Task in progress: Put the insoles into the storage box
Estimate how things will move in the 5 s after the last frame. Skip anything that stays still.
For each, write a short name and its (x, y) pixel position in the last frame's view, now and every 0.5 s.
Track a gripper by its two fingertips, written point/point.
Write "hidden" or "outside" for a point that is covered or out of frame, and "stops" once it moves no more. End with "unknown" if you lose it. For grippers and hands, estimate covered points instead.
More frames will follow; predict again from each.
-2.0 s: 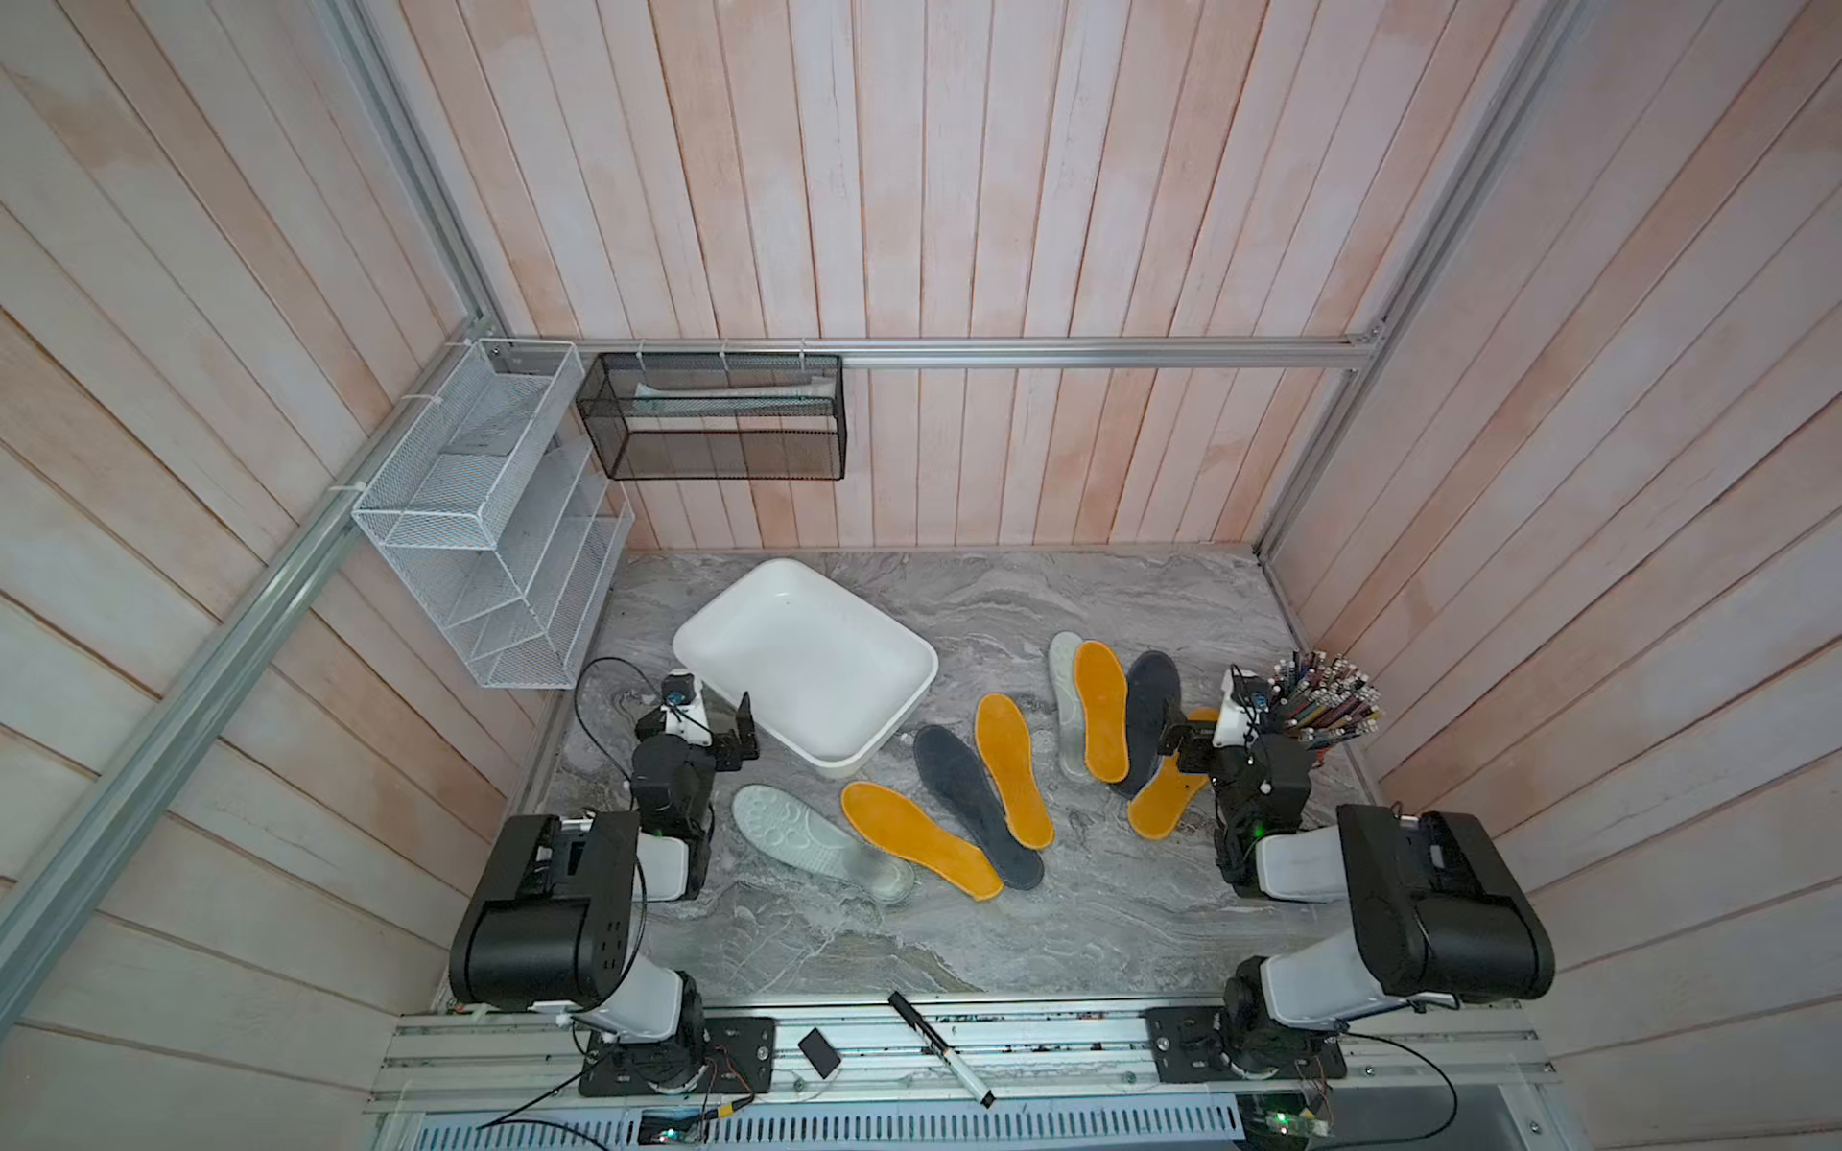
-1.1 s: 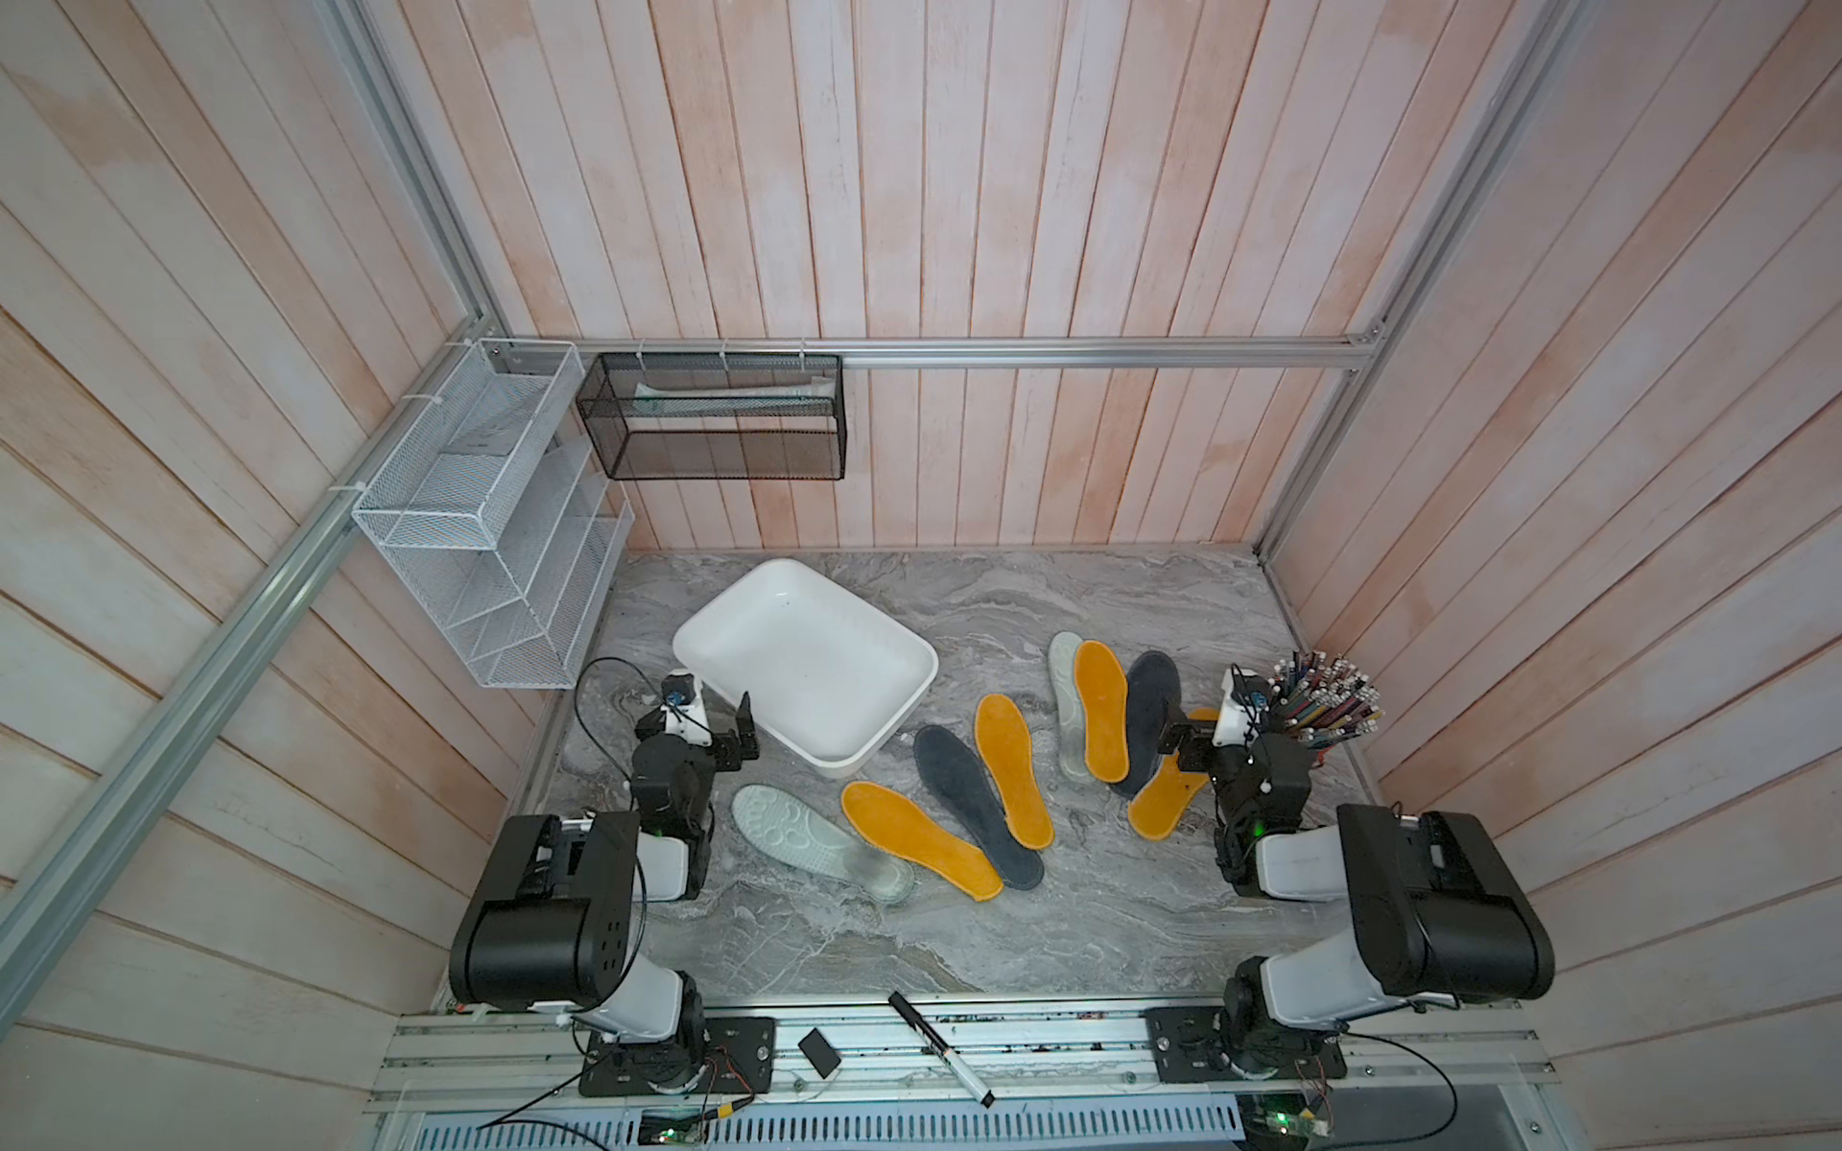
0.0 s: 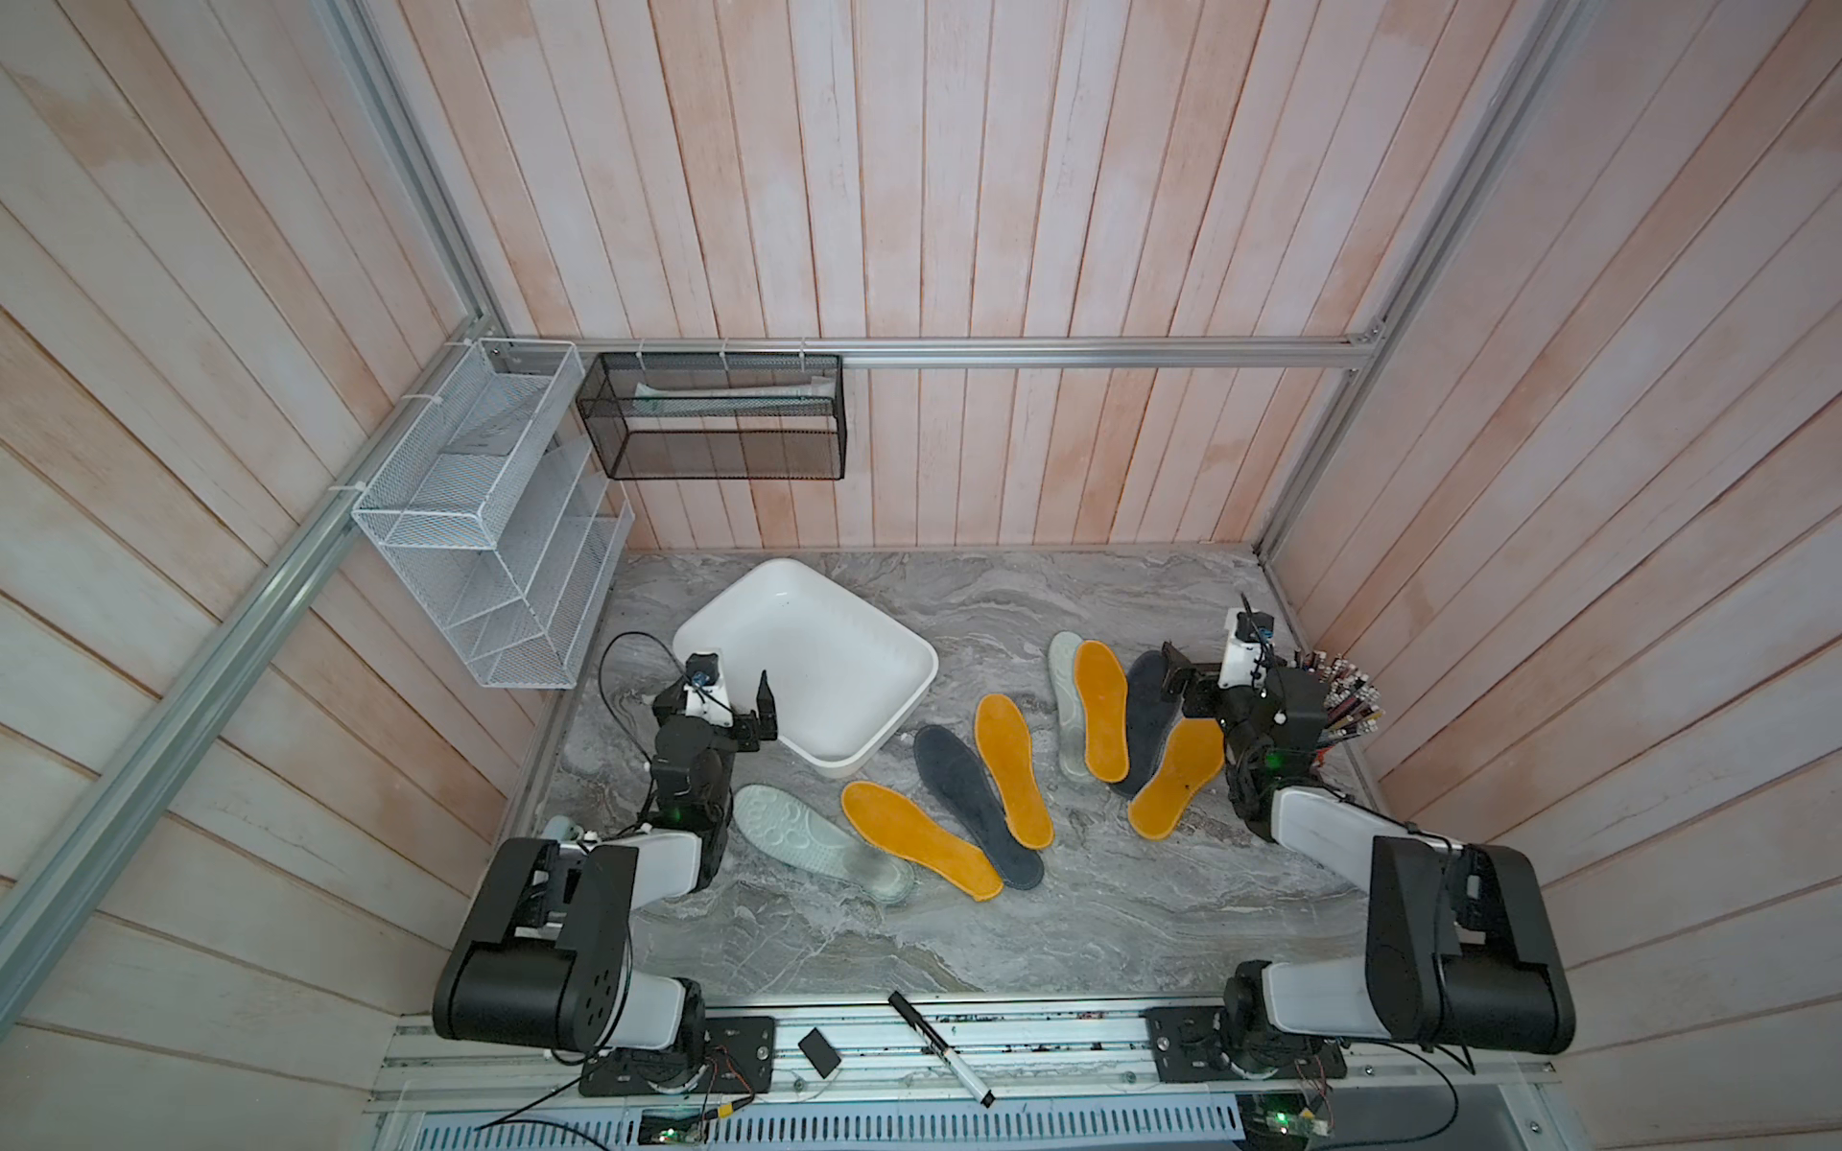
robot's left gripper: (690, 676)/(762, 675) (640, 688)/(713, 662) (694, 757)/(740, 695) (752, 840)/(784, 769) (776, 872)/(807, 802) (782, 885)/(812, 817) (789, 882)/(813, 832) (790, 880)/(809, 844) (791, 881)/(807, 850) (798, 871)/(808, 853) (804, 860)/(806, 857)
robot's right gripper: (1167, 646)/(1235, 645) (1111, 663)/(1168, 650) (1082, 675)/(1133, 656) (1068, 675)/(1118, 652) (1064, 683)/(1113, 660) (1065, 688)/(1112, 665) (1067, 696)/(1114, 673) (1072, 707)/(1118, 683) stops

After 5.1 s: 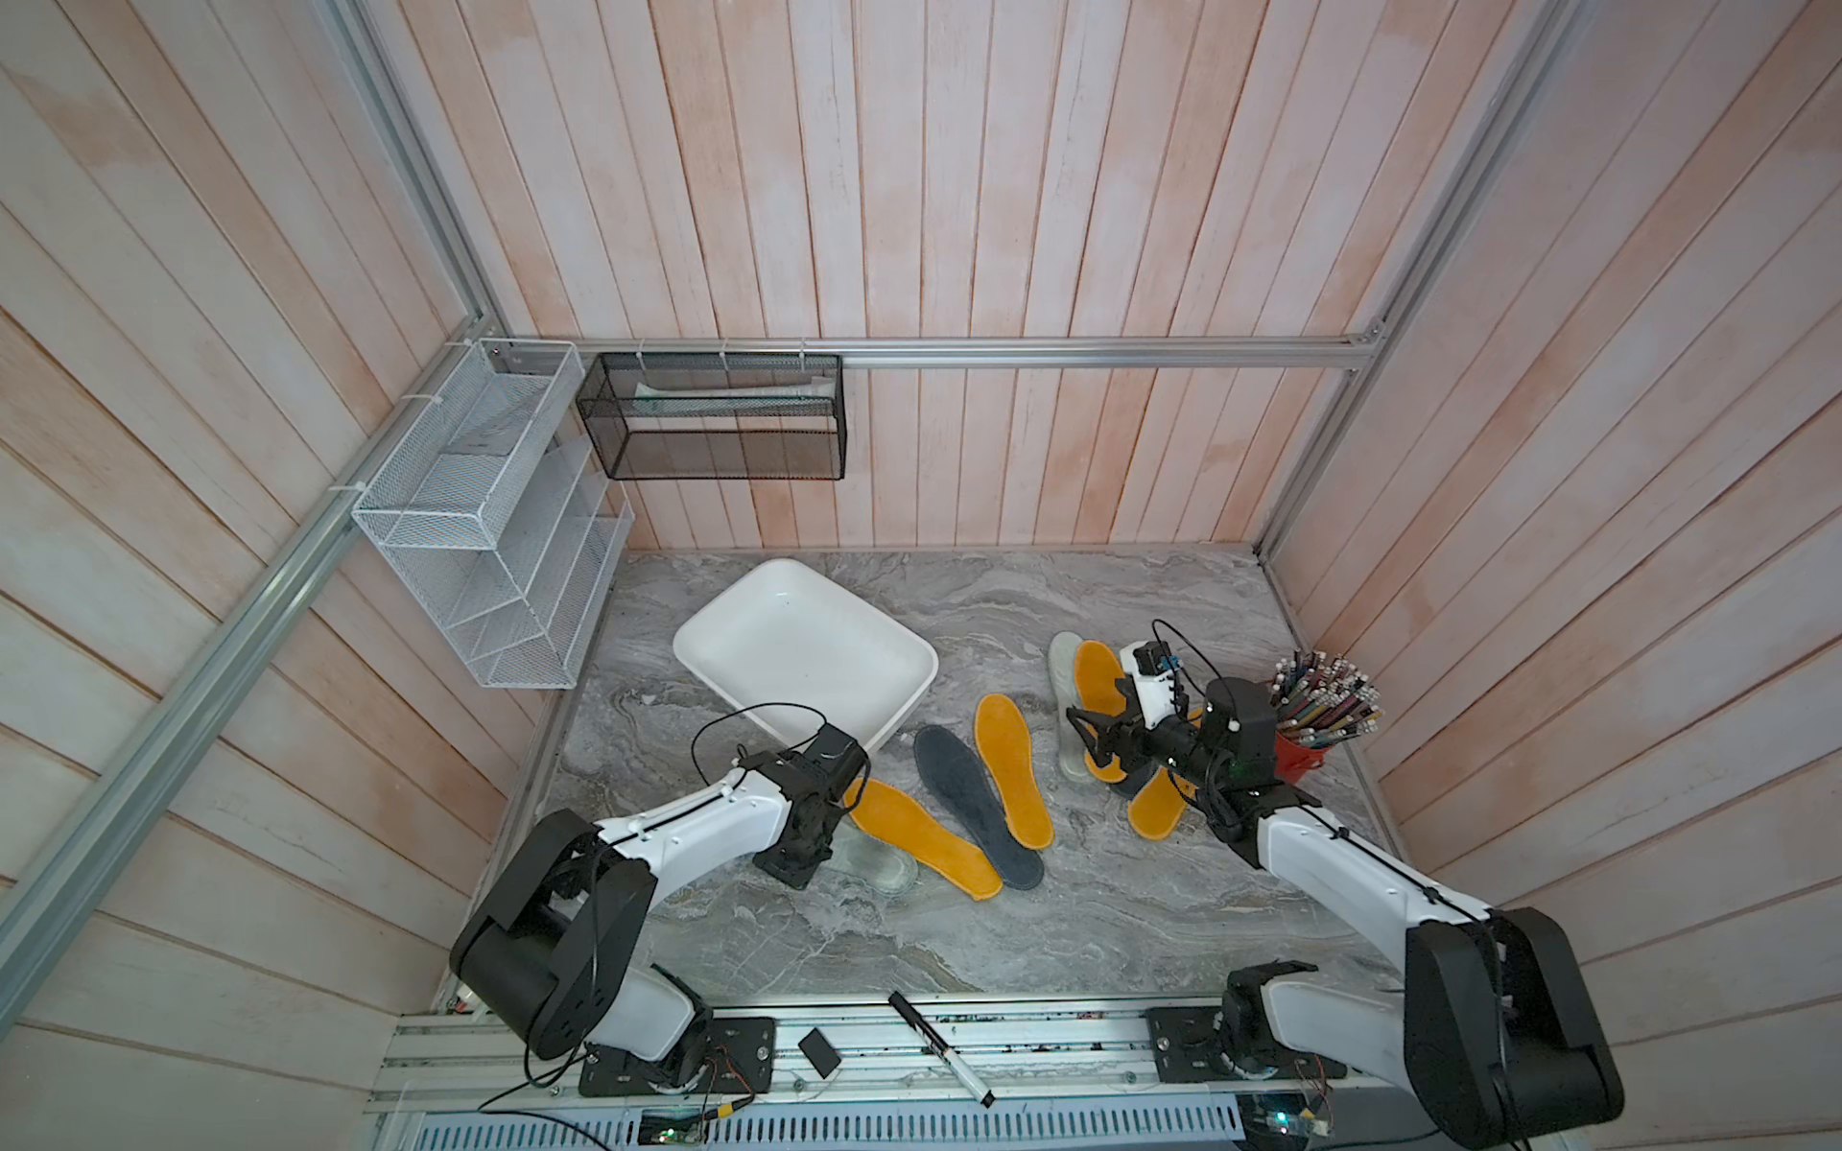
pale grey-white insole: (823, 837) (813, 852) (795, 867) (782, 851) (774, 798) (779, 706) (774, 663) (773, 670) (780, 679) stops
robot's left gripper: (805, 860)/(805, 859) (803, 858)/(804, 858) (776, 882)/(776, 881) (762, 842)/(763, 841) (741, 816)/(742, 815) (747, 692)/(748, 691) (748, 655)/(748, 654) (744, 663)/(745, 663) (762, 678)/(762, 678) (765, 685)/(765, 685) (766, 695)/(766, 695)
robot's right gripper: (1071, 711)/(1116, 685) (1071, 711)/(1116, 685) (1070, 712)/(1116, 686) (1069, 708)/(1114, 682) (1067, 698)/(1113, 672) (1067, 688)/(1113, 661) (1064, 671)/(1109, 643) stops

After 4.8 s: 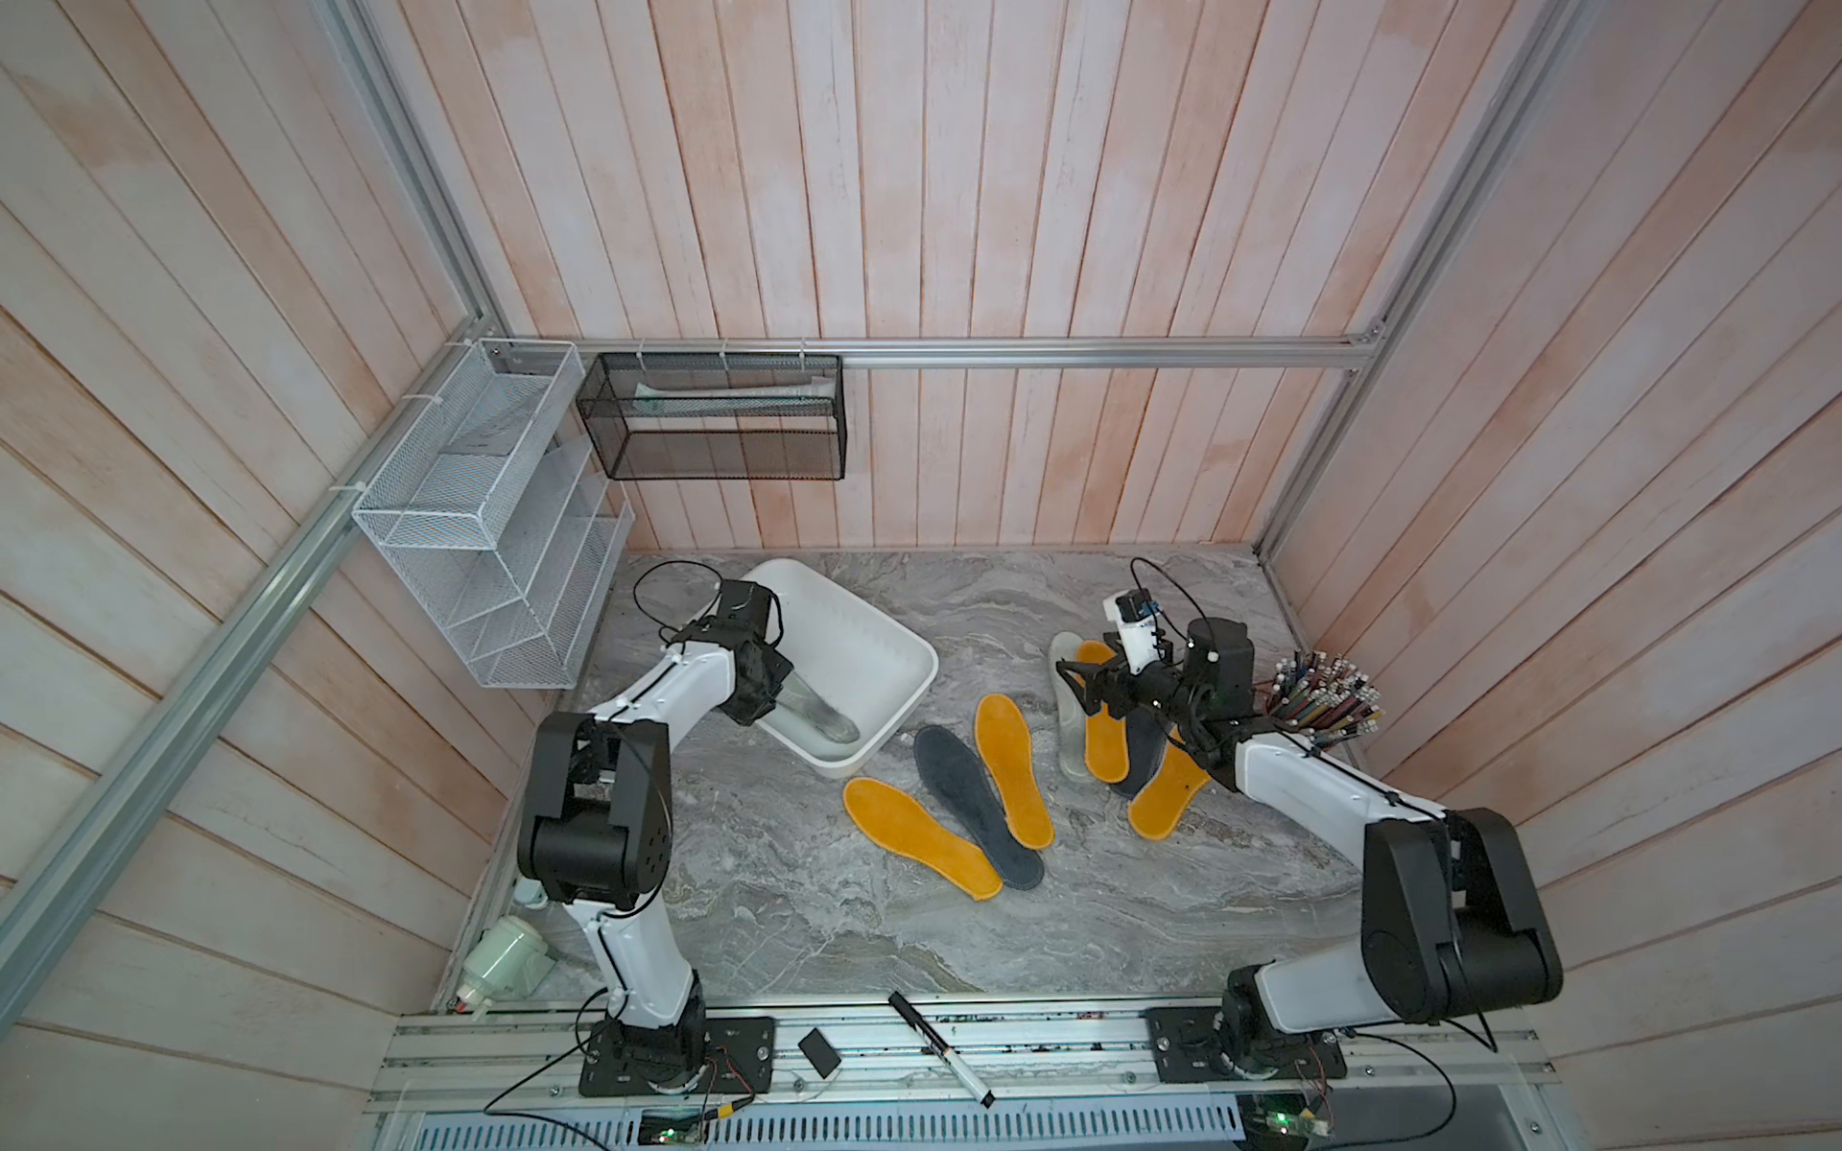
robot's left gripper: (765, 693)/(766, 692) (767, 700)/(768, 700) (762, 699)/(772, 688) (764, 670)/(782, 650) (792, 650)/(812, 627) (801, 656)/(821, 631) stops
robot's right gripper: (1060, 665)/(1104, 639) (1060, 664)/(1104, 639) (1059, 664)/(1104, 639) (1059, 646)/(1103, 620) (1021, 679)/(1055, 660) (1029, 677)/(1066, 676) (1045, 699)/(1078, 697) (1045, 707)/(1068, 705) stops

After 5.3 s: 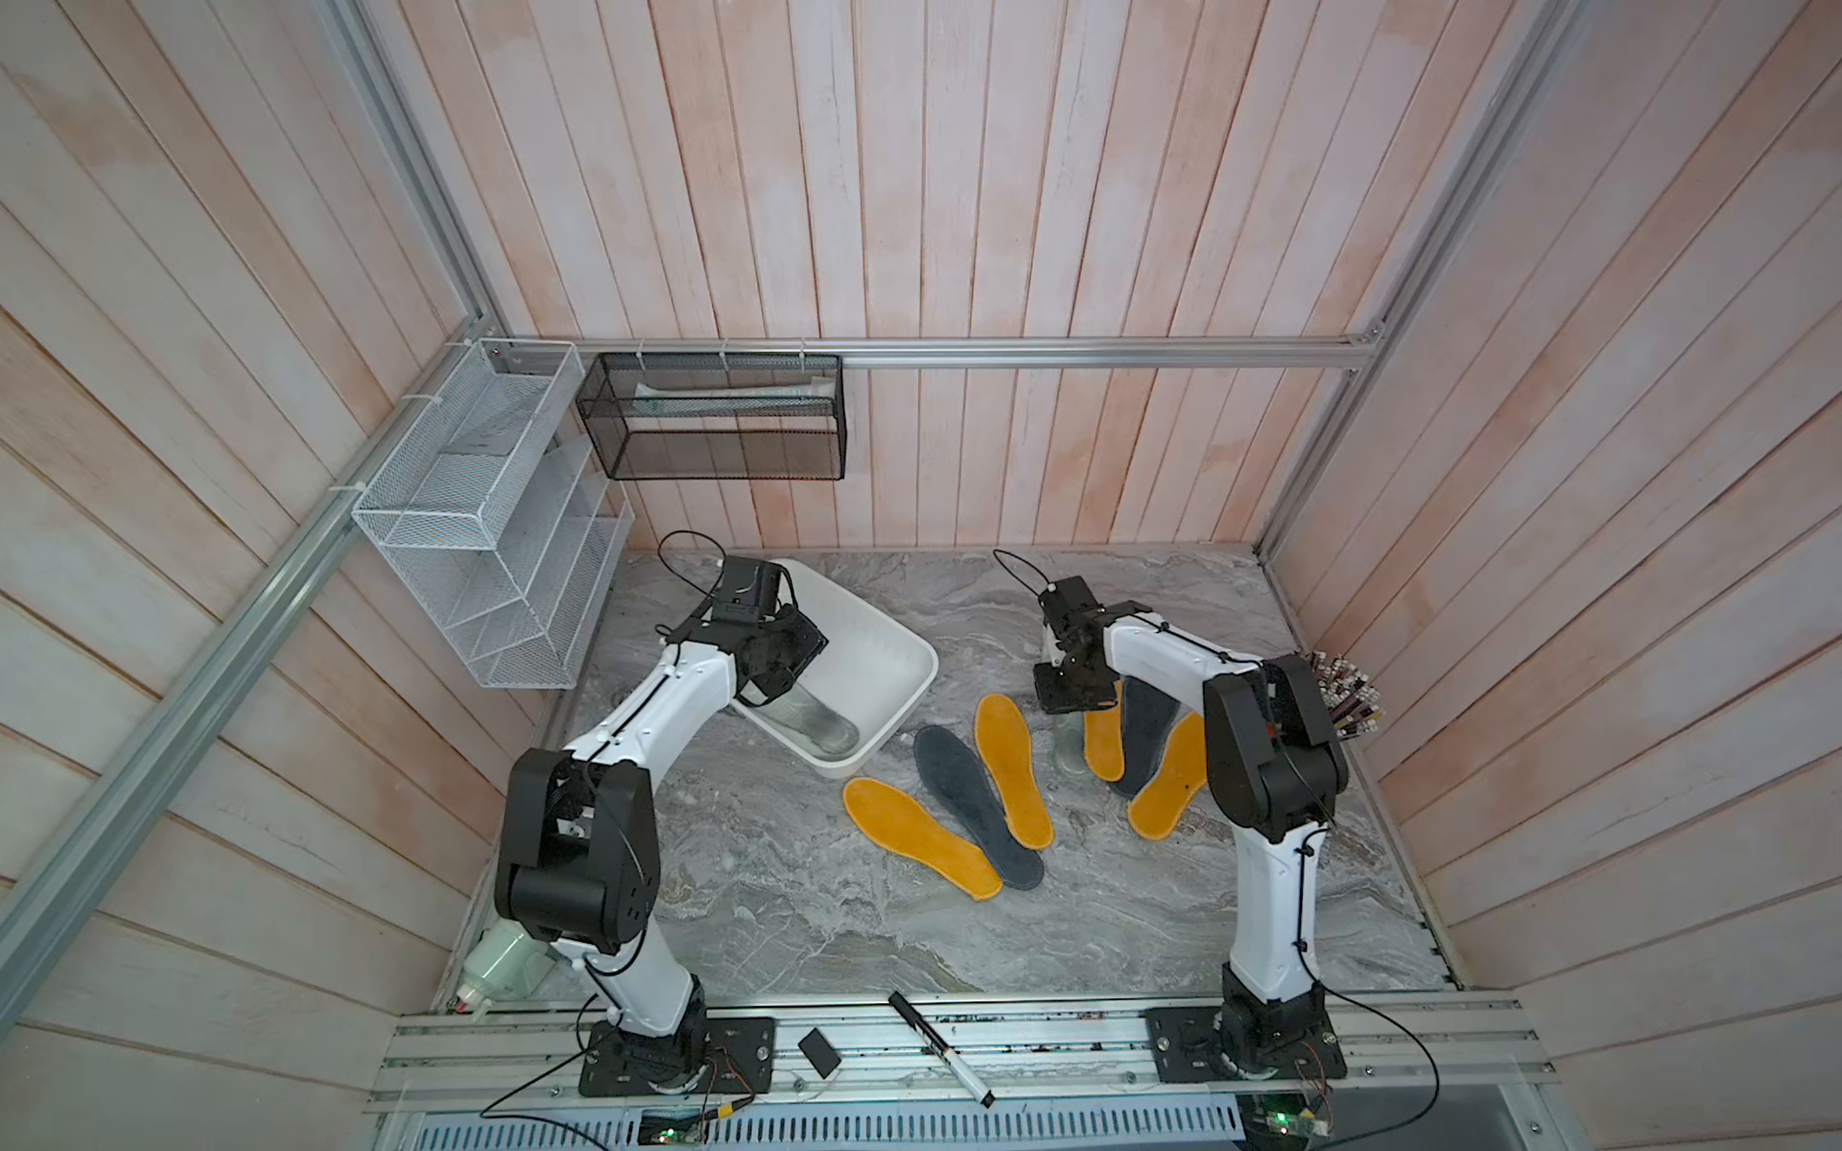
pale grey-white insole: (1065, 702) (1064, 700) (1058, 691) (1045, 676) (1027, 667) (1019, 659) (1018, 654) (1016, 650) (1015, 648) (999, 647) (927, 631)
robot's left gripper: (803, 663)/(824, 639) (803, 661)/(824, 637) (814, 650)/(834, 625) (874, 604)/(896, 580) (938, 608)/(962, 585) (961, 605)/(986, 582) (986, 621)/(1010, 601) (988, 627)/(1006, 613) (995, 621)/(999, 617) (994, 620)/(995, 619) (888, 599)/(888, 598)
robot's right gripper: (1055, 710)/(1063, 709) (1059, 706)/(1061, 706) (1052, 689)/(1053, 689) (1043, 670)/(1043, 670) (1025, 657)/(1025, 657) (1022, 658)/(1023, 658) (1019, 651)/(1019, 651) (1013, 651)/(1014, 651) (1011, 650)/(1011, 650) (1003, 653)/(1014, 647) (1093, 590)/(1108, 590)

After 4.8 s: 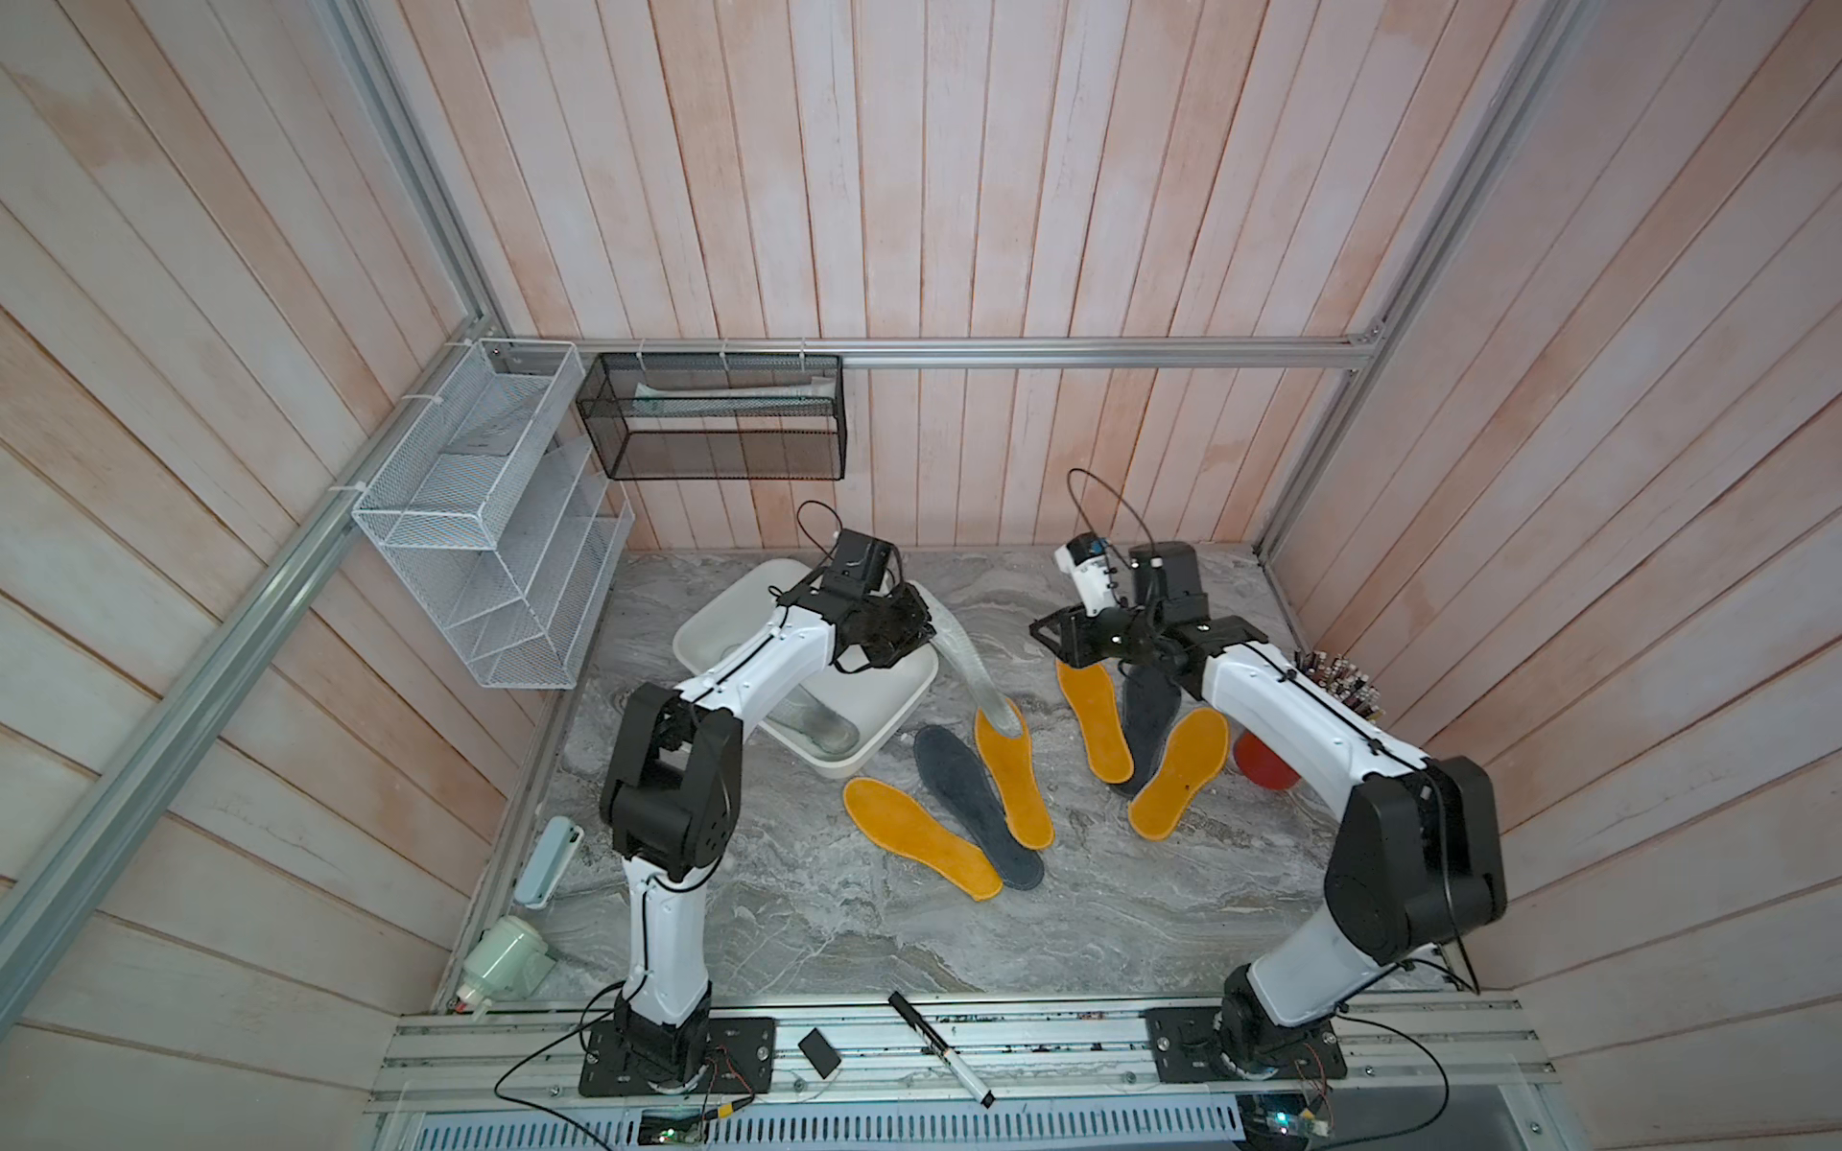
pale grey-white insole: (958, 653) (881, 599) (838, 610) (838, 633) stops
robot's left gripper: (933, 631)/(934, 630) (852, 580)/(853, 580) (811, 594)/(811, 594) (817, 609)/(818, 609) (820, 616)/(820, 615) (818, 631)/(819, 631) (817, 637)/(818, 636) (816, 643)/(816, 643) stops
robot's right gripper: (1033, 628)/(1049, 623) (1083, 599)/(1098, 599) (1076, 608)/(1090, 609) stops

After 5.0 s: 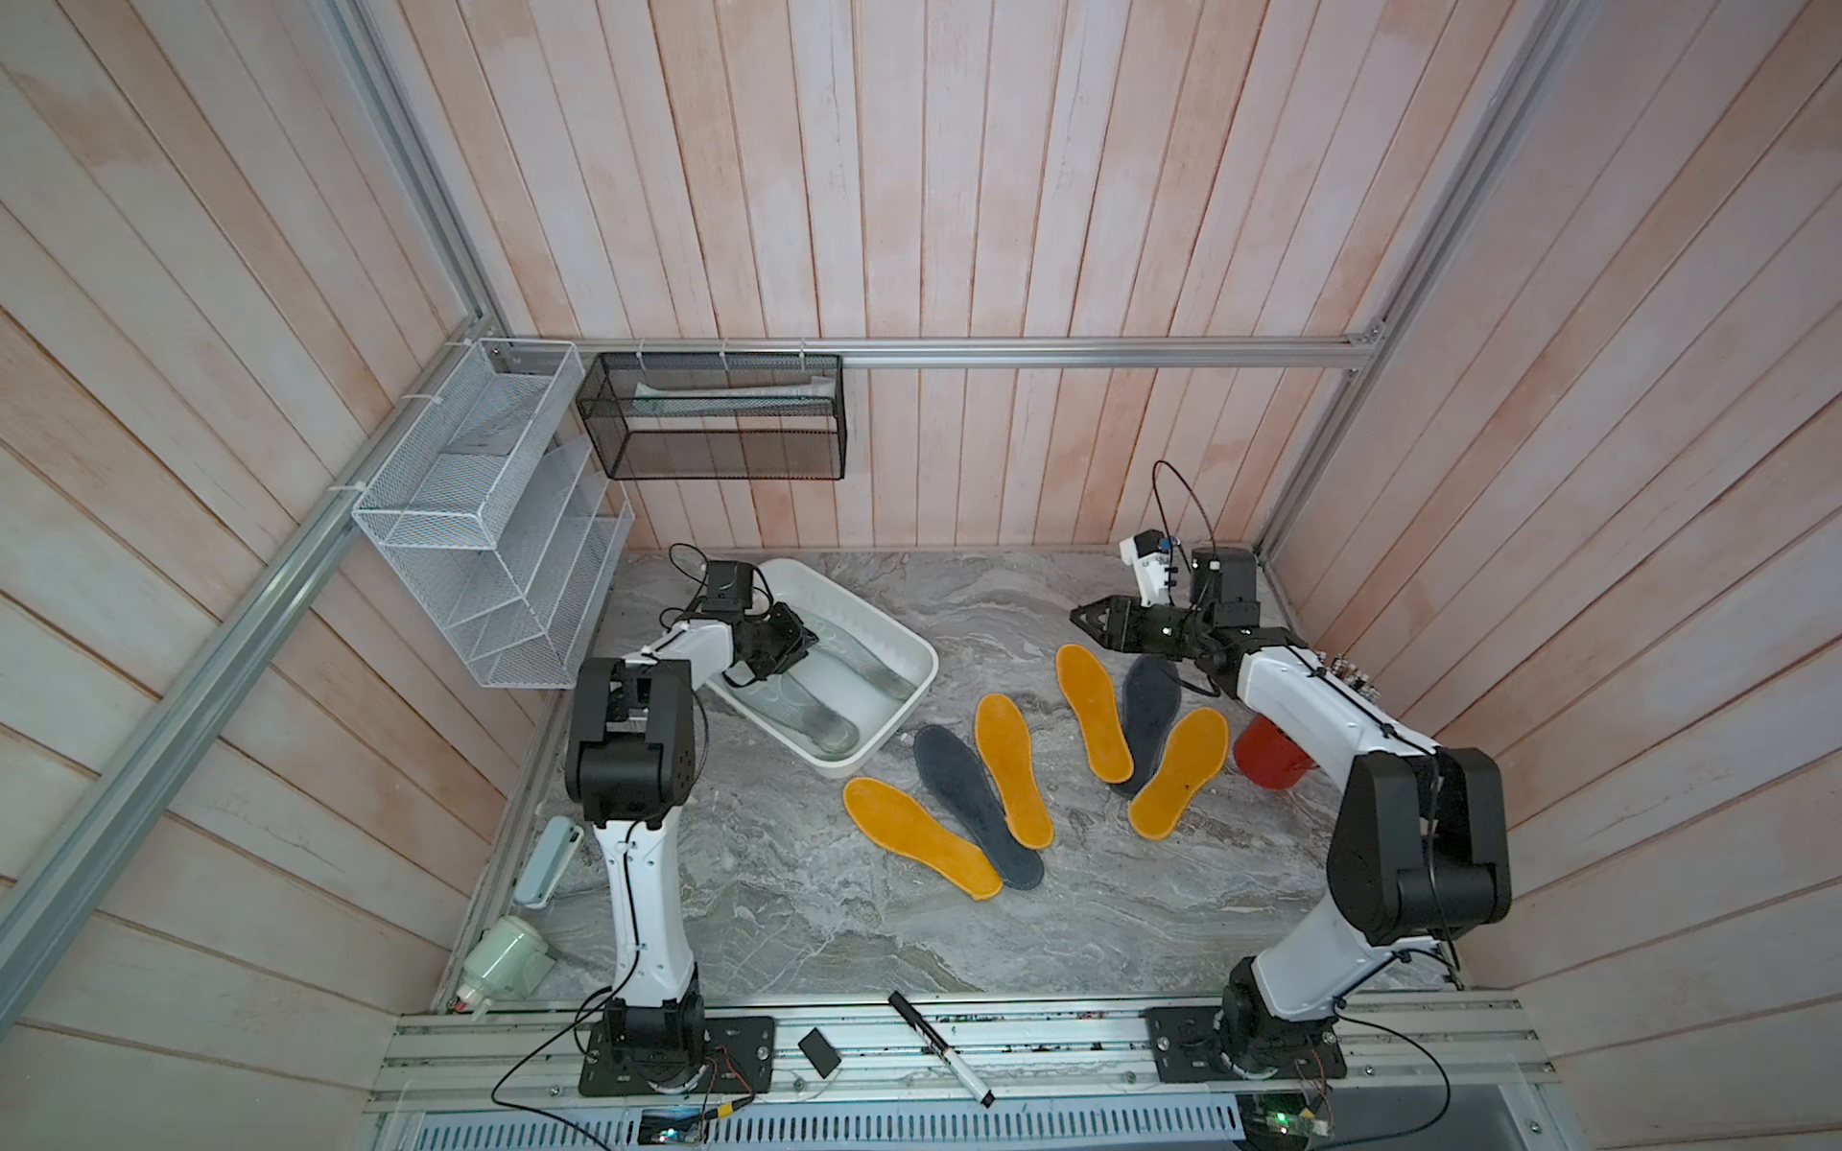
robot's left gripper: (807, 649)/(817, 638) (804, 644)/(817, 628) (800, 645)/(815, 628) (804, 624)/(823, 600) (842, 643)/(864, 617) (844, 657)/(866, 630) (880, 659)/(903, 633) (881, 669)/(905, 642) stops
robot's right gripper: (1073, 615)/(1087, 617) (1073, 615)/(1088, 617) (1072, 615)/(1088, 617) (1062, 647)/(1081, 649) (1041, 707)/(1065, 707) (1098, 715)/(1125, 717) (1115, 703)/(1139, 706) (1109, 705)/(1131, 708) (1105, 706)/(1125, 708) (1101, 713)/(1121, 716) (1100, 718)/(1107, 719)

